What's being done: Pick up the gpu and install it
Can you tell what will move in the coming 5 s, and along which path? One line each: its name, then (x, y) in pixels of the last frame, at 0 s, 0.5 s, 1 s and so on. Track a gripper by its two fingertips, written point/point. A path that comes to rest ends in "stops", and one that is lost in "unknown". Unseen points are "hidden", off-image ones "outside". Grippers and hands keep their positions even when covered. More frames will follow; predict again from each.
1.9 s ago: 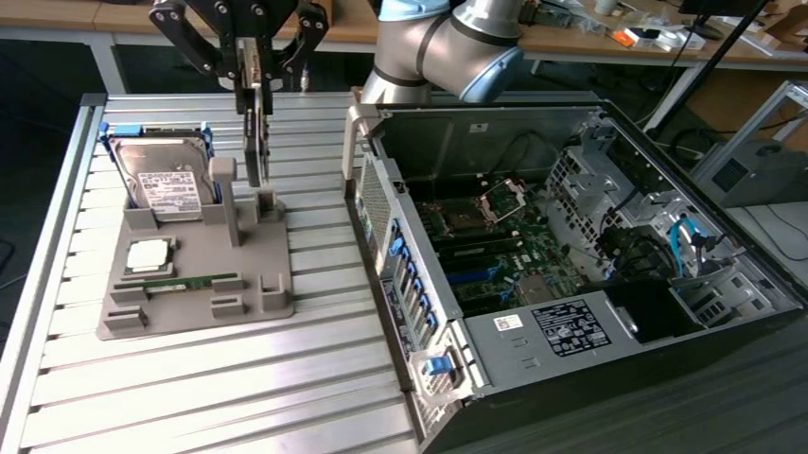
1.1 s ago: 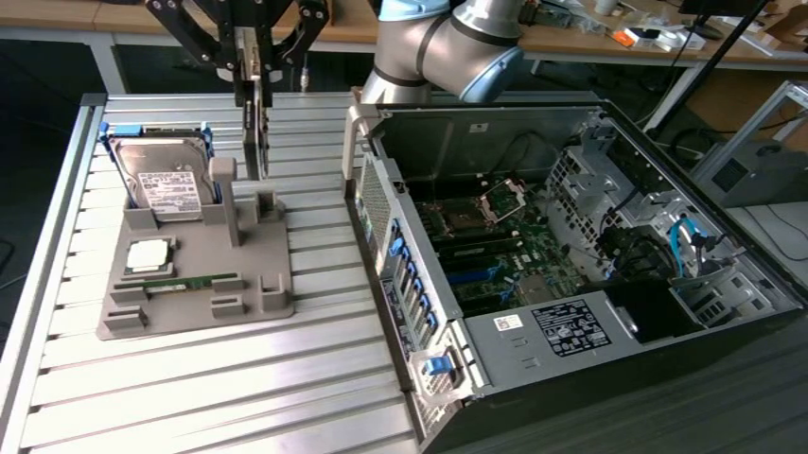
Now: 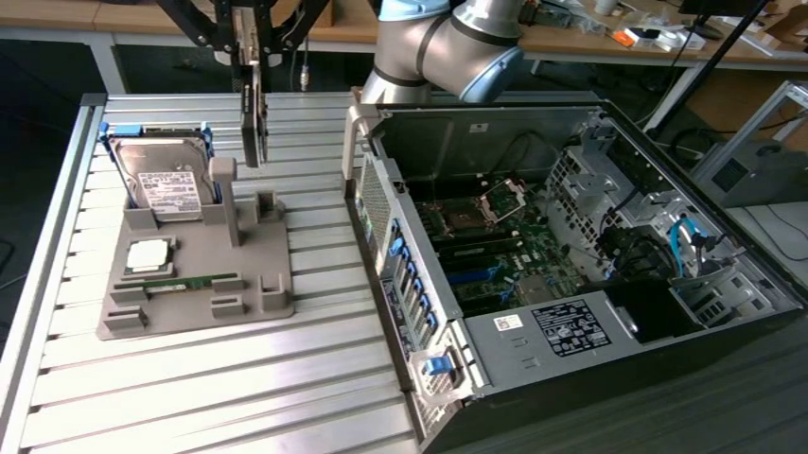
black graphics card: (252, 107) (252, 104) (253, 103) (254, 104) (257, 105) (261, 106) (263, 106) (265, 106) (269, 106) stops
gripper: (263, 85)/(243, 85) (263, 81)/(243, 81) (263, 81)/(243, 81) (265, 82)/(245, 82) (268, 83)/(248, 83) (271, 83)/(251, 83) (274, 84)/(254, 83) (276, 84)/(257, 83) (279, 84)/(259, 83) stops

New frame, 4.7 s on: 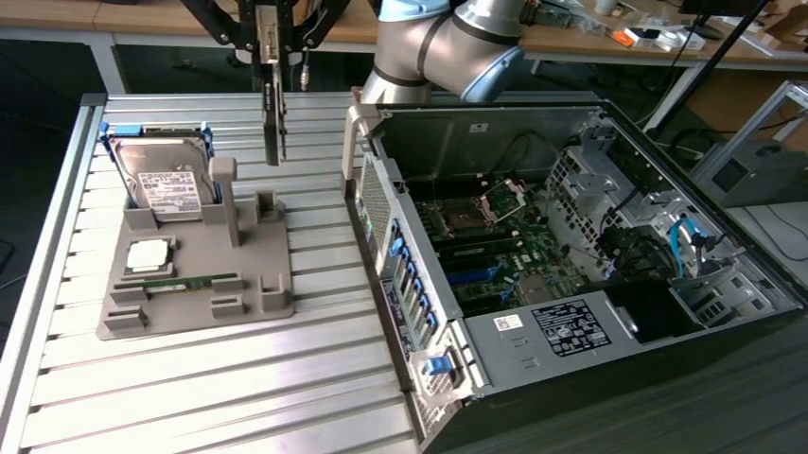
black graphics card: (273, 106) (276, 106) (279, 106) (282, 106) (285, 106) (288, 106) (292, 106) (295, 106) (297, 106) stops
gripper: (282, 84)/(263, 83) (285, 84)/(266, 83) (287, 84)/(268, 83) (290, 84)/(271, 83) (293, 84)/(274, 83) (297, 84)/(278, 83) (300, 84)/(281, 83) (302, 84)/(283, 83) (304, 84)/(286, 83) stops

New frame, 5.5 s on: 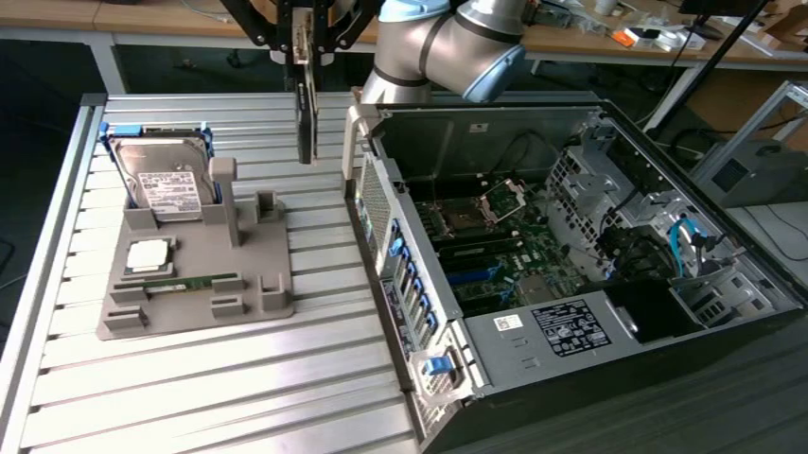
black graphics card: (306, 106) (308, 106) (311, 106) (316, 107) (322, 109) (329, 111) (336, 114) (341, 114) (347, 115) (353, 115) (356, 115)
gripper: (312, 84)/(293, 83) (314, 84)/(295, 83) (316, 84)/(298, 84) (319, 84)/(301, 84) (327, 85)/(308, 85) (334, 89)/(316, 89) (340, 93)/(322, 93) (343, 93)/(326, 93) (350, 93)/(333, 93) (356, 93)/(339, 93) (360, 93)/(343, 93)

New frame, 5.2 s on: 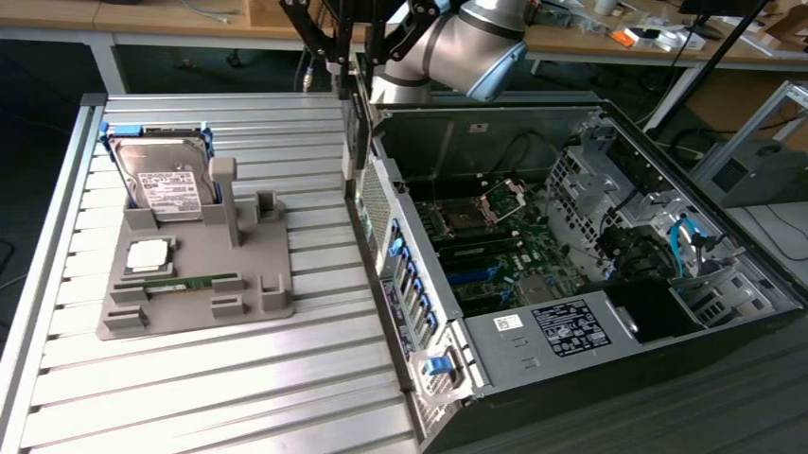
black graphics card: (357, 115) (360, 115) (364, 115) (369, 116) (373, 116) (378, 117) (381, 118) (385, 119) (388, 119) stops
gripper: (361, 93)/(344, 93) (364, 93)/(347, 93) (367, 93)/(350, 93) (372, 94)/(355, 94) (376, 94)/(359, 94) (379, 95)/(363, 95) (383, 95)/(366, 95) (386, 96)/(369, 95) (390, 96)/(373, 96) stops

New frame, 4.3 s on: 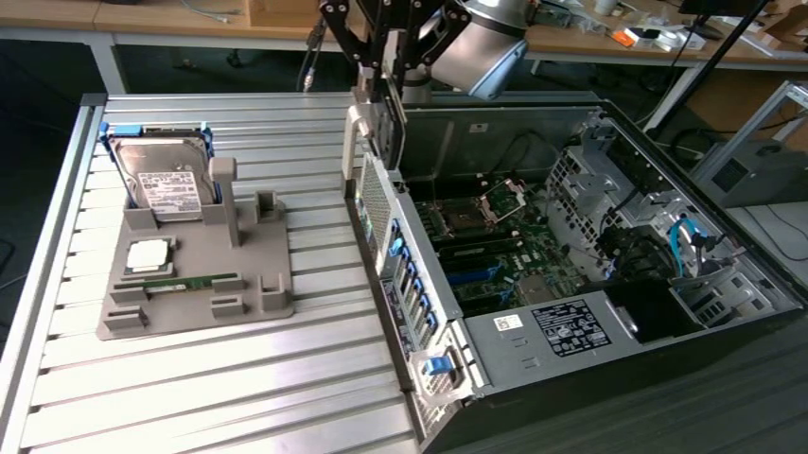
black graphics card: (390, 120) (393, 120) (396, 121) (399, 122) (402, 123) (405, 123) (408, 124) (411, 125) (414, 125) (417, 126) (421, 126)
gripper: (391, 96)/(374, 96) (393, 97)/(376, 96) (395, 98)/(379, 97) (399, 98)/(383, 98) (402, 99)/(386, 98) (404, 99)/(388, 99) (407, 100)/(391, 100) (409, 101)/(393, 100) (412, 101)/(396, 101) (416, 102)/(401, 102) (421, 104)/(405, 103)

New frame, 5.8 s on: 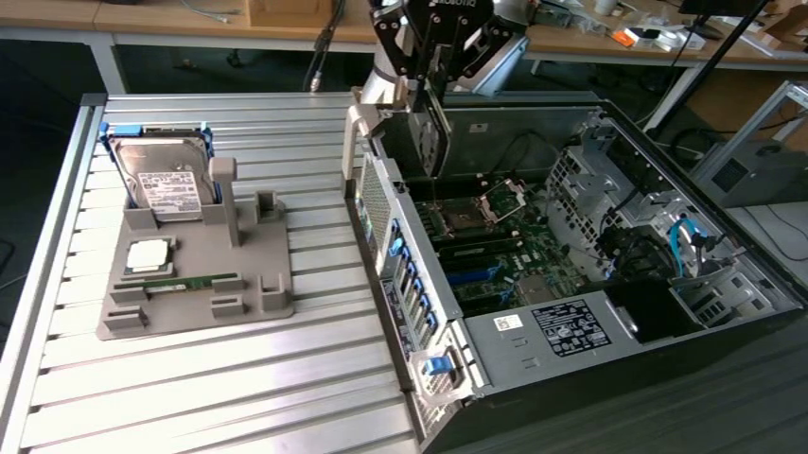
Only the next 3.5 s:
black graphics card: (431, 127) (436, 129) (441, 130) (446, 131) (449, 132) (451, 133) stops
gripper: (431, 106)/(416, 106) (435, 107)/(420, 107) (441, 109)/(426, 109) (445, 110)/(430, 110) (448, 111)/(433, 111) (450, 112)/(435, 112) stops

